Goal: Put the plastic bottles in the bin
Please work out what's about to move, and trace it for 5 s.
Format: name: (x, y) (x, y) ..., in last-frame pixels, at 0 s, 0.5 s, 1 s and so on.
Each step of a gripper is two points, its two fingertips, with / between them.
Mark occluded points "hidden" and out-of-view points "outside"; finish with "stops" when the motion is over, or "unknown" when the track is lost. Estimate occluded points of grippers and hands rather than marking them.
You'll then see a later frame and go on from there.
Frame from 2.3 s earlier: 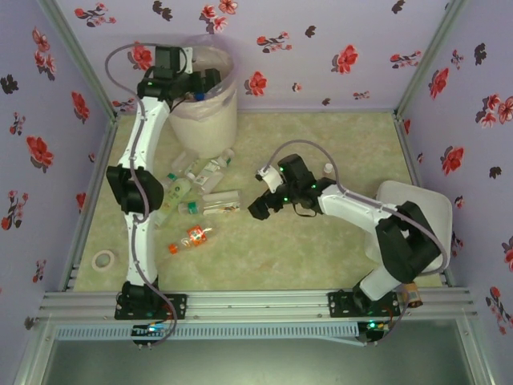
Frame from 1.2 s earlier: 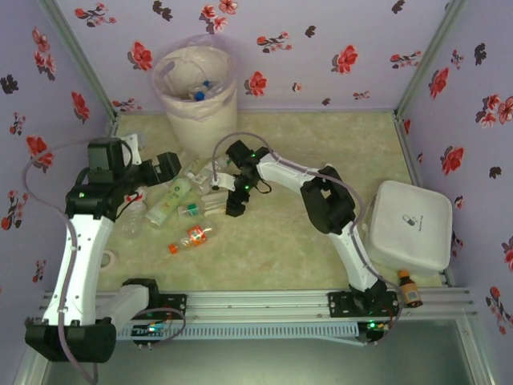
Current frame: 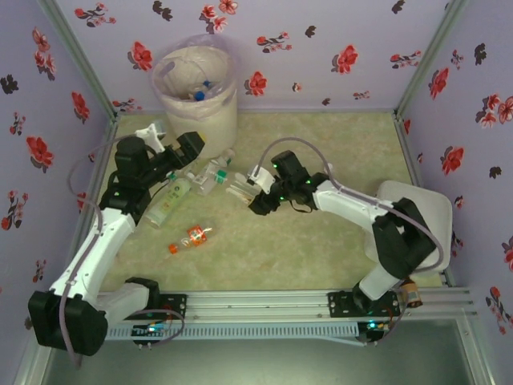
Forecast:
large clear square bottle with green neck band: (239, 186) (251, 160) (248, 155) (246, 139) (221, 74) (200, 47) (199, 61) (216, 71) stops
robot's left gripper: (189, 148)/(203, 136) (222, 149)/(236, 138) (238, 141)/(246, 135) (239, 132)/(245, 128) (204, 47)/(212, 45) (173, 11)/(182, 7) (189, 49)/(198, 47) (190, 62)/(211, 60) (166, 41)/(195, 39) (149, 116)/(178, 115) (124, 200)/(148, 184)
robot's right gripper: (251, 204)/(258, 191) (255, 184)/(268, 175) (246, 182)/(258, 174) (242, 187)/(263, 173) (254, 192)/(276, 177) (261, 195)/(285, 180) (266, 199)/(290, 185) (265, 201)/(289, 187) (264, 205)/(288, 191) (264, 193)/(290, 182) (271, 185)/(298, 181)

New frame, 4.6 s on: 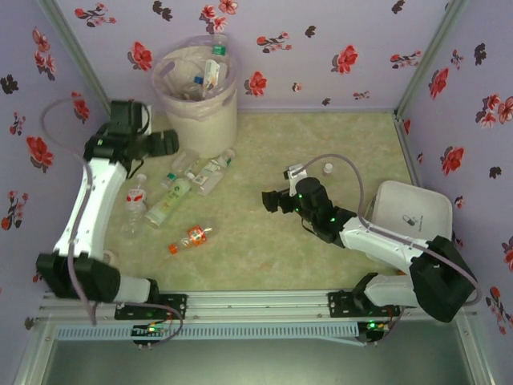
clear water bottle with red and white label: (135, 204) (136, 203) (139, 199) (132, 184) (127, 153) (138, 68) (176, 59) (192, 71) (186, 77) stops
robot's left gripper: (142, 144)/(171, 140) (123, 203)/(146, 187) (130, 204)/(149, 191) (128, 198)/(142, 188) (109, 154)/(122, 145) (131, 50)/(143, 44) (180, 32)/(189, 29) (180, 51)/(201, 47) (165, 61)/(192, 60) (162, 153)/(186, 149) (190, 176)/(215, 174)
robot's right gripper: (268, 190)/(294, 182) (272, 187)/(298, 183) (275, 190)/(302, 186) (275, 190)/(302, 186) (275, 190)/(301, 186) (275, 191)/(301, 186) (279, 188)/(306, 184) (280, 191)/(307, 187) (279, 193)/(306, 189) (276, 181)/(303, 182) (282, 177)/(309, 181)

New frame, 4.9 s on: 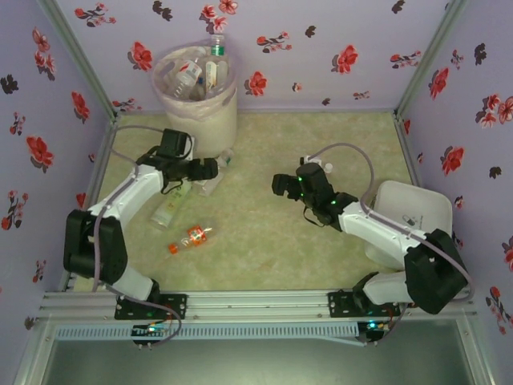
clear square bottle with white label: (212, 172) (215, 176) (217, 178) (217, 178) (225, 182) (236, 186) (238, 188) (241, 186) (237, 185) (229, 184) (208, 151)
robot's left gripper: (187, 172)/(213, 169) (204, 183)/(223, 183) (209, 187)/(221, 187) (170, 172)/(188, 163) (173, 174)/(193, 163) (181, 176)/(199, 164) (181, 176)/(199, 164) (186, 175)/(202, 161) (203, 174)/(215, 158) (221, 170)/(227, 162) (198, 128)/(204, 123)
robot's right gripper: (280, 179)/(306, 182) (283, 178)/(309, 183) (256, 173)/(276, 181) (214, 176)/(239, 178) (220, 181)/(236, 182) (241, 193)/(265, 193) (228, 191)/(253, 184) (241, 201)/(257, 194) (240, 203)/(252, 198) (230, 201)/(242, 195) (228, 198)/(251, 186)

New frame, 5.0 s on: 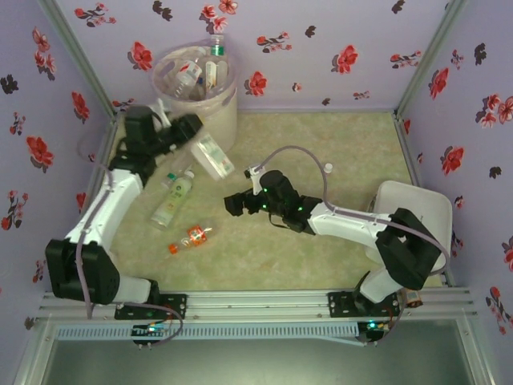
clear square bottle with white label: (208, 152) (171, 64) (186, 72) (201, 79) (204, 81) stops
bottle with light green label: (172, 201) (172, 201) (172, 201) (172, 201) (172, 201) (172, 201) (177, 201) (190, 196) (208, 183) (225, 169) (236, 180)
small bottle with orange cap and label: (193, 237) (193, 237) (193, 237) (193, 237) (193, 237) (193, 237) (193, 237) (194, 239) (197, 244) (200, 249) (200, 249)
robot's left gripper: (197, 126)/(203, 121) (141, 28)/(152, 24) (171, 40)/(182, 38) (189, 72)/(211, 72) (165, 50)/(197, 50) (155, 166)/(184, 162) (162, 206)/(188, 201) (180, 205)/(194, 203) (196, 192)/(207, 191) (219, 176)/(226, 176) (225, 179)/(237, 180)
robot's right gripper: (228, 197)/(251, 186) (241, 204)/(265, 195) (254, 208)/(280, 198) (257, 211)/(283, 201) (254, 209)/(279, 199) (260, 194)/(287, 188) (258, 190)/(285, 186) (245, 187)/(268, 187) (226, 171)/(246, 176) (229, 169)/(243, 173) (237, 164)/(244, 166)

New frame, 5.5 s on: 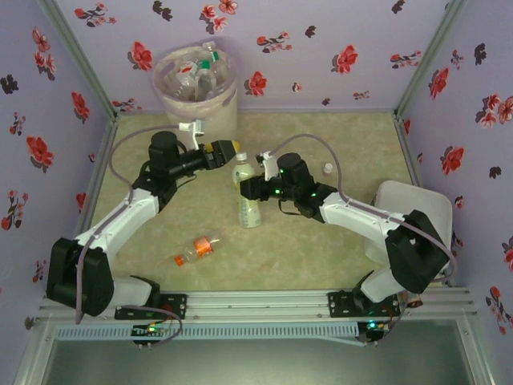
clear square bottle with white label: (204, 82) (204, 82) (204, 82) (205, 82) (206, 81) (209, 82) (211, 82) stops
bottle with light green label: (246, 192) (242, 188) (226, 153) (178, 66) (168, 61) (167, 59) (174, 60) (180, 61) stops
robot's left gripper: (226, 147)/(239, 145) (239, 155)/(245, 155) (220, 115)/(225, 115) (139, 21)/(148, 18) (137, 18)/(146, 16) (157, 37)/(166, 38) (163, 48)/(181, 49) (158, 51)/(186, 50) (167, 50)/(188, 46) (169, 122)/(197, 129) (195, 223)/(222, 232)
robot's right gripper: (239, 185)/(247, 182) (233, 183)/(240, 179) (231, 180)/(251, 170) (257, 186)/(280, 180) (267, 191)/(291, 184) (268, 193)/(293, 187) (267, 195)/(292, 189) (266, 199)/(290, 193) (264, 200)/(288, 194) (270, 195)/(296, 193) (267, 184)/(293, 183)

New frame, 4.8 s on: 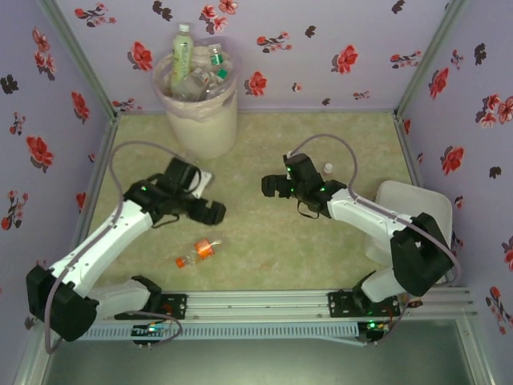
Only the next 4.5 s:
small bottle with orange cap and label: (200, 249) (200, 249) (202, 242) (205, 163) (182, 55) (189, 65) (196, 75) (197, 79) (195, 82) (195, 83)
robot's left gripper: (194, 202)/(220, 211) (199, 238)/(226, 246) (207, 238)/(222, 244) (208, 126)/(226, 128) (166, 30)/(186, 28) (178, 44)/(196, 43) (170, 42)/(201, 41) (105, 49)/(142, 43) (136, 147)/(157, 137) (169, 165)/(192, 161)
robot's right gripper: (268, 183)/(294, 181) (268, 188)/(295, 185) (270, 189)/(296, 187) (271, 188)/(298, 186) (279, 191)/(306, 189) (284, 193)/(311, 192) (283, 193)/(311, 193) (281, 193)/(308, 192) stops

